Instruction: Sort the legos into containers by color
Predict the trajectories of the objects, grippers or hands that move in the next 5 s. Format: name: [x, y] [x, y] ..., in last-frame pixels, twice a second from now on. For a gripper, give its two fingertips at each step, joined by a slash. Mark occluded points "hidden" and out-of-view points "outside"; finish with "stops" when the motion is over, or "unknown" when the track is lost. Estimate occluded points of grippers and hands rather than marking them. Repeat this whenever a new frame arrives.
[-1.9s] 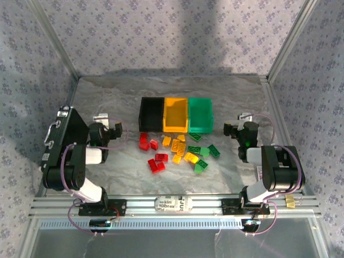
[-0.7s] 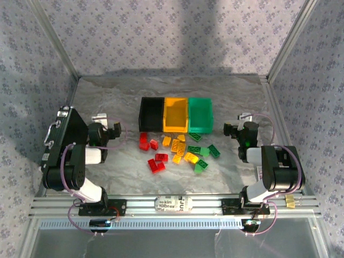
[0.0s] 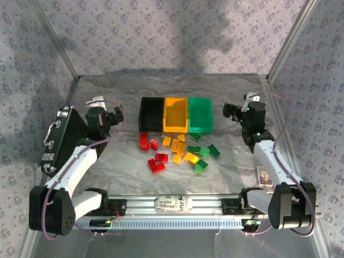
red lego brick: [154, 144] [154, 144] [154, 144] hidden hidden hidden hidden hidden [150, 113] stops
robot's left gripper: [98, 112]/[118, 107] [133, 137]/[151, 138] [144, 147]/[160, 149] [145, 145]/[160, 147] [151, 142]/[163, 144] [155, 143]/[159, 144] [150, 120]/[155, 121] [138, 103]/[157, 105] [133, 134]/[149, 135] [138, 141]/[150, 141] [143, 138]/[148, 138]
robot's right gripper: [228, 105]/[247, 108] [218, 126]/[236, 131] [212, 136]/[230, 139] [213, 140]/[232, 143] [214, 142]/[232, 146] [216, 142]/[234, 146] [216, 143]/[234, 147] [216, 142]/[234, 146] [216, 144]/[233, 149] stops

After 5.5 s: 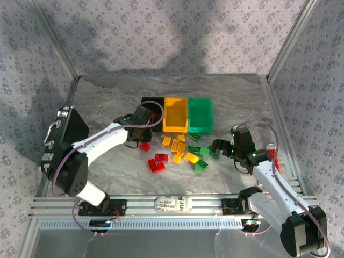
small red lego brick: [145, 146] [145, 146] [145, 146] hidden hidden hidden hidden [157, 121] stops
robot's left gripper: [142, 136]/[147, 137] [142, 112]/[150, 113] [136, 123]/[152, 124] [138, 144]/[153, 146] [141, 148]/[151, 149] [146, 139]/[152, 140] [147, 111]/[157, 112] [144, 120]/[161, 123] [141, 155]/[156, 159] [144, 168]/[158, 169] [145, 172]/[158, 173]

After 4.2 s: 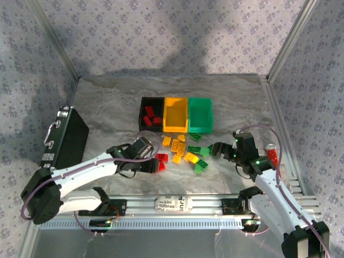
robot's left gripper: [141, 164]/[155, 166] [146, 172]/[159, 173] [147, 171]/[160, 172] [146, 165]/[156, 165] [146, 164]/[153, 164] [143, 139]/[149, 139] [141, 113]/[157, 113] [148, 133]/[162, 135] [154, 156]/[166, 158] [154, 161]/[165, 164] [159, 159]/[164, 161]

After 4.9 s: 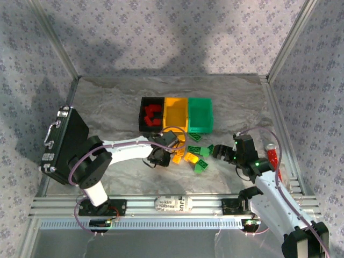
red lego brick: hidden [162, 153] [162, 153] [162, 153] [162, 153] hidden hidden hidden hidden hidden [154, 110]
robot's left gripper: [159, 161]/[165, 162] [153, 139]/[159, 140] [143, 107]/[157, 107] [149, 129]/[165, 132] [152, 149]/[168, 153] [154, 153]/[169, 157] [157, 153]/[167, 155] [147, 130]/[157, 130] [143, 107]/[160, 107] [139, 125]/[156, 126] [135, 151]/[151, 151]
robot's right gripper: [216, 150]/[234, 155] [216, 150]/[234, 155] [216, 150]/[234, 155] [216, 150]/[234, 155] [216, 150]/[234, 155] [216, 150]/[234, 155] [216, 150]/[234, 155] [216, 150]/[234, 155] [216, 150]/[234, 155] [213, 153]/[230, 156] [195, 157]/[211, 153]

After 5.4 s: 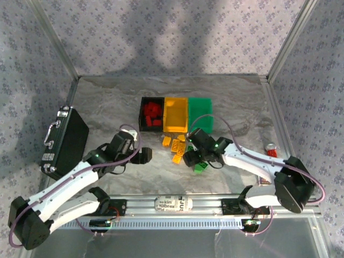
robot's left gripper: [134, 151]/[150, 152] [133, 153]/[149, 154] [133, 154]/[149, 155] [133, 155]/[148, 156] [135, 157]/[151, 159] [139, 160]/[154, 163] [154, 157]/[168, 161] [170, 156]/[182, 160] [172, 157]/[181, 160] [173, 158]/[179, 161] [174, 143]/[180, 145]
robot's right gripper: [188, 159]/[201, 152] [187, 160]/[198, 155] [187, 161]/[193, 158] [183, 150]/[188, 147] [177, 119]/[182, 117] [176, 120]/[189, 116] [197, 136]/[210, 133] [211, 141]/[225, 141] [216, 143]/[230, 144] stops

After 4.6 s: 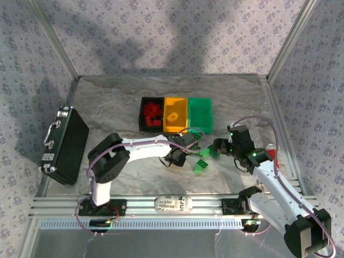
small yellow lego brick: hidden hidden hidden [167, 141] hidden hidden hidden hidden [174, 110] stops
robot's left gripper: [173, 159]/[178, 161] [173, 134]/[179, 136] [167, 115]/[182, 119] [157, 136]/[170, 140] [159, 140]/[170, 143] [161, 141]/[168, 143] [167, 126]/[173, 128] [167, 109]/[183, 114] [157, 129]/[172, 135] [147, 144]/[162, 148] [144, 149]/[160, 152]
robot's right gripper: [217, 143]/[230, 144] [217, 143]/[230, 144] [218, 142]/[231, 143] [217, 143]/[231, 144] [217, 144]/[230, 145] [217, 143]/[230, 145] [217, 144]/[230, 146] [216, 144]/[230, 146] [213, 146]/[227, 147] [206, 153]/[218, 152] [195, 165]/[208, 162]

